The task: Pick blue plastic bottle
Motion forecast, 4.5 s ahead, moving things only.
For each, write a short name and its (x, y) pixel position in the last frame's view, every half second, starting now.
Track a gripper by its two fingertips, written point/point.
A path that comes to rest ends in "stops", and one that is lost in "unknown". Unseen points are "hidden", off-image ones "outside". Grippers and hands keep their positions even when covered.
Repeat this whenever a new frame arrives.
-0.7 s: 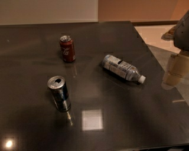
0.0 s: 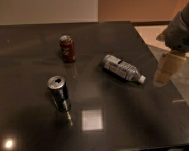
clear plastic bottle with blue label: (123, 69) (123, 69) (123, 69) (123, 69) (123, 69) (123, 69) (122, 69) (122, 67) (121, 61) (120, 57)
robot gripper: (158, 85)/(157, 38) (145, 83)/(149, 43) (137, 81)/(144, 47) (131, 80)/(140, 50) (127, 80)/(136, 52) (124, 81)/(133, 55) (124, 80)/(131, 59) (124, 75)/(130, 60) (124, 69)/(130, 53) (124, 65)/(130, 49)

